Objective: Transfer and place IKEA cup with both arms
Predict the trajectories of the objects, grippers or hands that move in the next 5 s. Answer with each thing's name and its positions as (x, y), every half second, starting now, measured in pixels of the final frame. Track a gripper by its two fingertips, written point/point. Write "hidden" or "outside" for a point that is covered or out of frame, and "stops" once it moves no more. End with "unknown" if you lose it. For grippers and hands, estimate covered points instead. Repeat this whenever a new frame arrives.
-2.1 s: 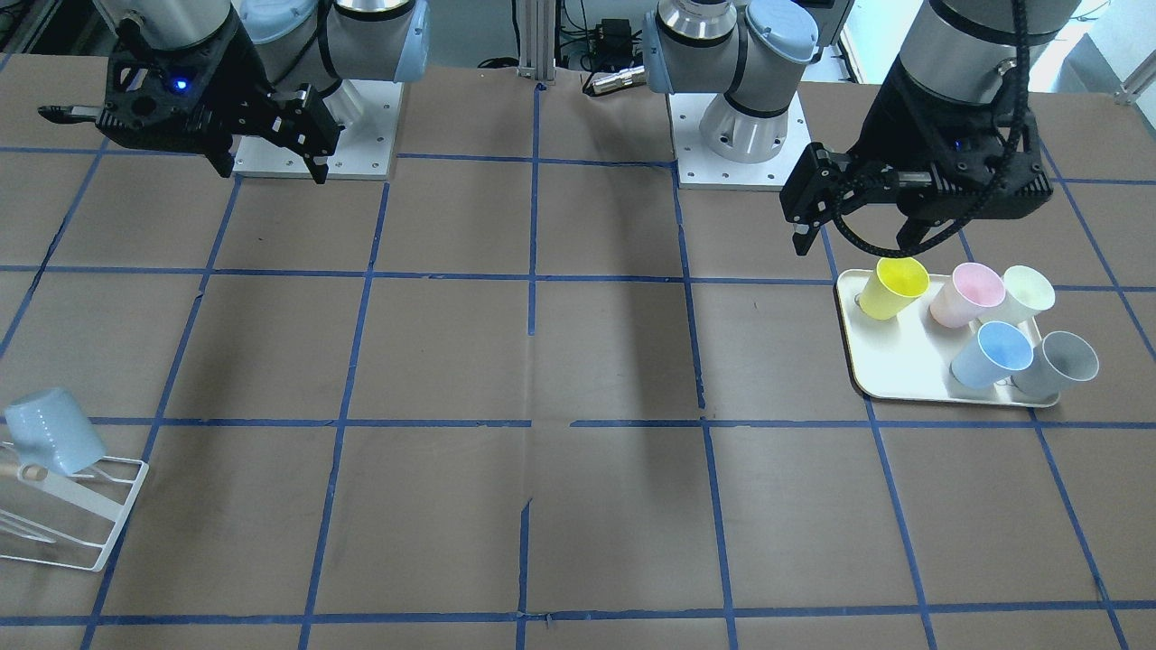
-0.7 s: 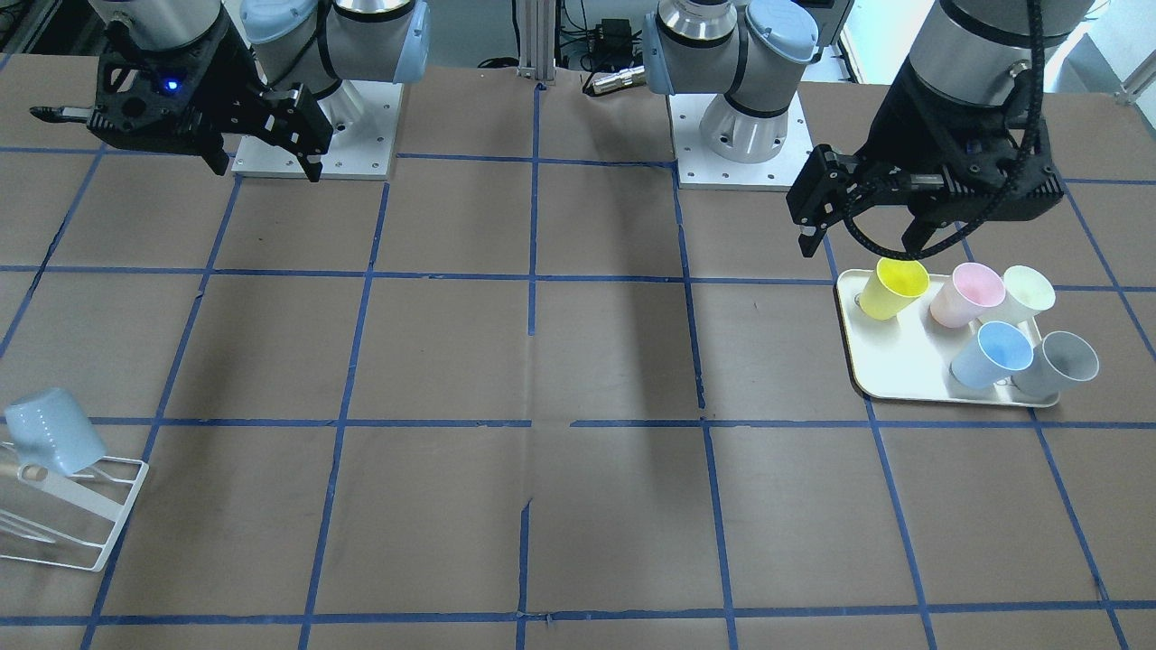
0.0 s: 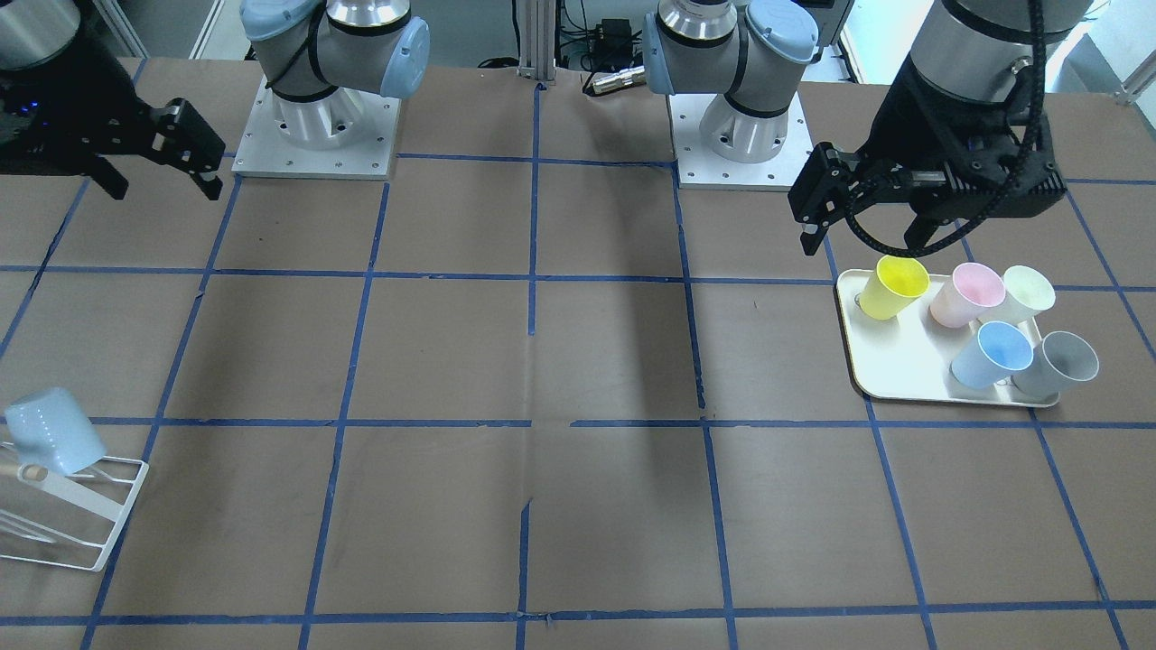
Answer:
robot's right gripper: (213, 195)/(126, 194) (131, 221)/(42, 235) (97, 277)/(9, 297) (98, 316)/(15, 338) (93, 348)/(10, 369) (102, 357)/(21, 380) (99, 369)/(18, 392) (95, 382)/(13, 404) (92, 386)/(22, 403) (86, 389)/(32, 402) (63, 396)/(44, 400)

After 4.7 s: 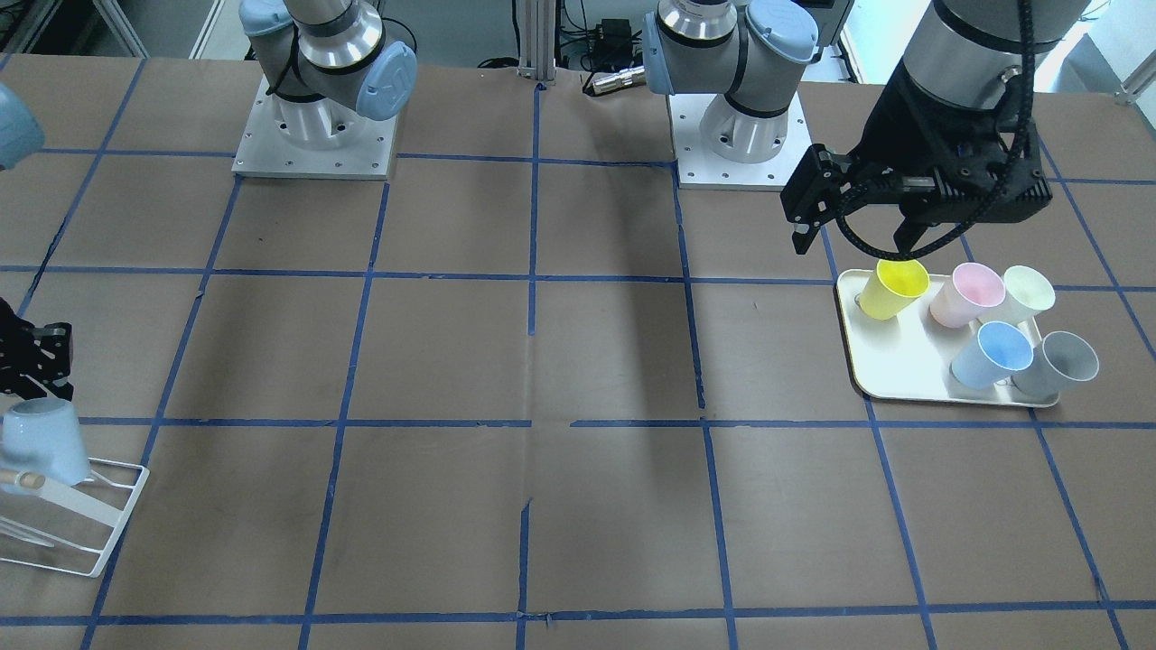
light blue cup: (43, 441) (56, 434) (65, 430) (64, 431) (64, 431) (63, 432) (63, 433) (65, 433) (66, 433) (65, 431) (51, 410)
robot's right gripper: (72, 394)/(44, 401) (63, 396)/(44, 401) (87, 385)/(14, 403) (103, 389)/(21, 411) (100, 395)/(17, 417) (90, 408)/(6, 428) (92, 414)/(17, 432) (92, 415)/(17, 433) (89, 417)/(31, 431) (80, 415)/(21, 429) (54, 402)/outside

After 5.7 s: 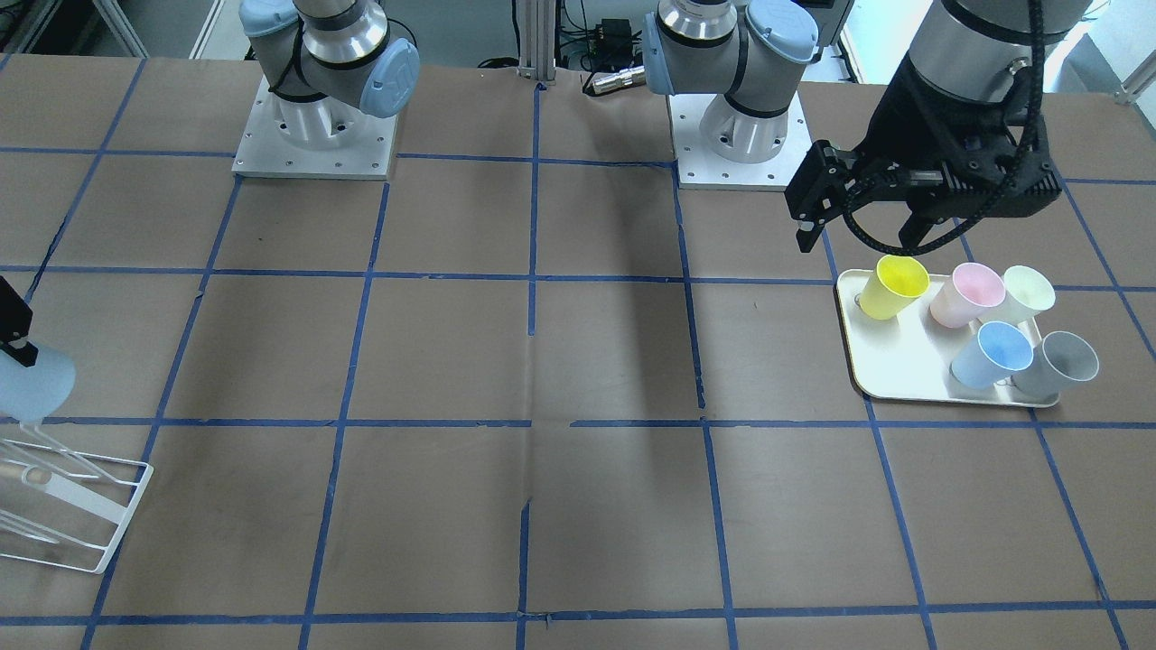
light blue cup: (31, 381) (106, 359) (184, 335) (311, 284) (438, 233) (542, 193) (580, 179) (584, 173) (597, 163) (605, 159) (609, 159)
robot's left gripper: (899, 245)/(806, 246) (901, 242)/(809, 241) (890, 253)/(823, 238) (829, 234)/(810, 182) (765, 217)/(778, 130) (744, 190)/(756, 80) (662, 163)/(640, 39) (645, 175)/(622, 60) (631, 177)/(610, 72) (601, 154)/(582, 76) (591, 141)/(585, 121)
robot's right gripper: (32, 359)/outside (28, 312)/outside (196, 312)/(143, 337) (406, 259)/(376, 290) (495, 204)/(492, 226) (514, 191)/(519, 206) (556, 181)/(552, 194) (560, 176)/(555, 185) (574, 167)/(567, 176) (585, 163)/(576, 171) (587, 163)/(578, 169)

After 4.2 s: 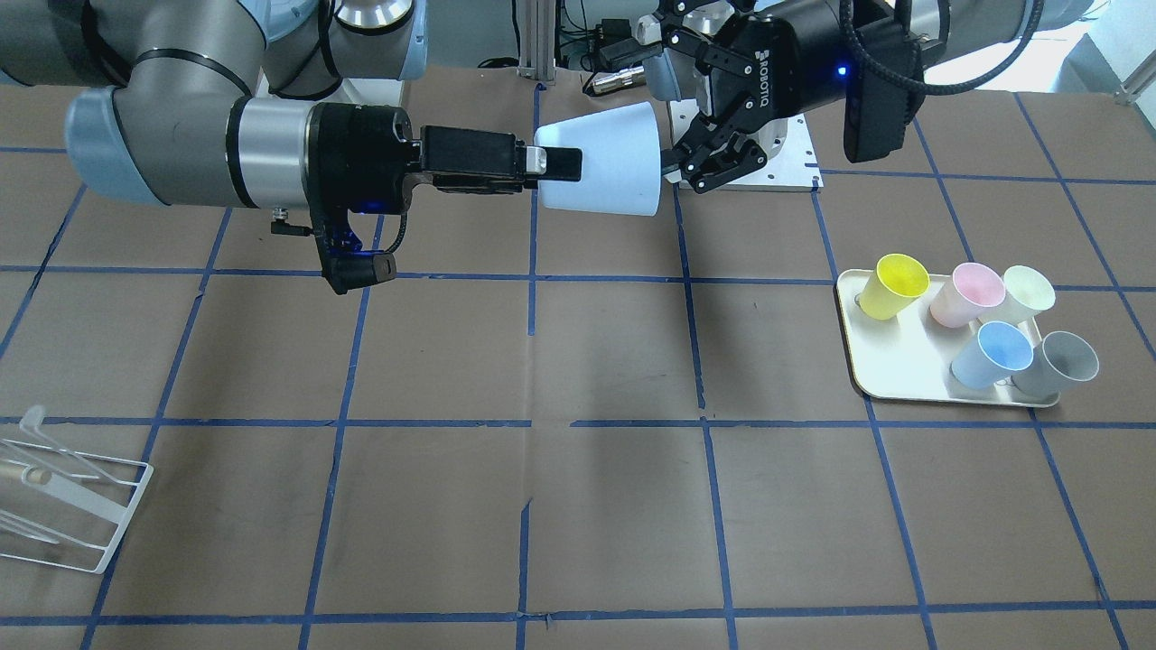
light blue cup: (601, 159) (606, 159) (611, 159) (616, 162) (689, 195) (795, 243) (892, 288) (942, 314) (938, 331) (918, 346) (898, 361)
robot's left gripper: (623, 169)/(601, 65) (600, 157)/(581, 84) (592, 140)/(586, 121) (590, 133)/(588, 128) (636, 156)/(634, 151) (733, 247)/(731, 245) (868, 282)/(865, 282) (922, 303)/(918, 303) (918, 342)/(914, 342) (899, 354)/(896, 353) (889, 356)/(885, 354)
robot's right gripper: (578, 165)/(570, 174) (587, 164)/(578, 171) (587, 164)/(578, 169) (573, 165)/(562, 166) (486, 222)/(490, 212) (392, 311)/(385, 283) (349, 295)/(316, 263) (347, 261)/(283, 232) (325, 215)/(243, 203) (325, 212)/(242, 202) (324, 201)/(241, 193)

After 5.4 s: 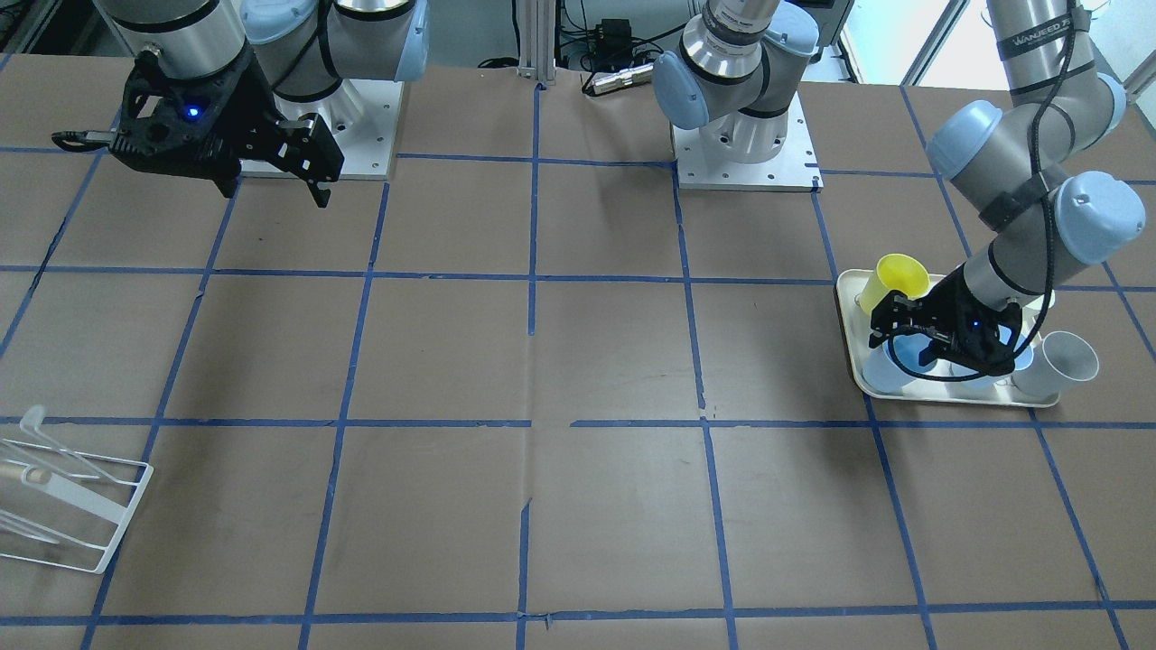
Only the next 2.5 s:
robot's left gripper: (913, 360)/(872, 345) (947, 340)/(881, 325) (889, 315)/(807, 310) (838, 267)/(748, 267) (851, 229)/(762, 231) (860, 231)/(771, 234)

